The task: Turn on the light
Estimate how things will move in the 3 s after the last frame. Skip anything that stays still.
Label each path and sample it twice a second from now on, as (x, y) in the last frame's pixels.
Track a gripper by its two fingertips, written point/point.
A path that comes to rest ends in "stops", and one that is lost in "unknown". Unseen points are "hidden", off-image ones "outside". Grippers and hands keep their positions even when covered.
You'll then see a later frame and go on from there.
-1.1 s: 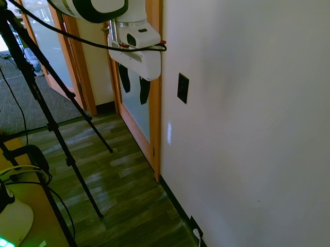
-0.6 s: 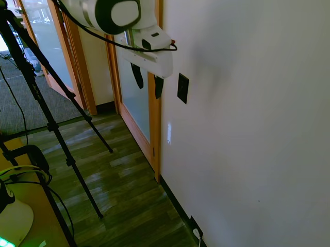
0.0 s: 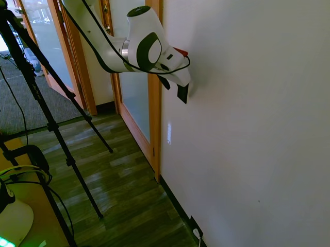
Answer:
robot gripper: (169, 90)/(184, 97) (170, 89)/(185, 96) (173, 90)/(184, 95) (177, 91)/(183, 94) (179, 92)/(182, 94) (180, 90)/(182, 91) (179, 85)/(181, 86)

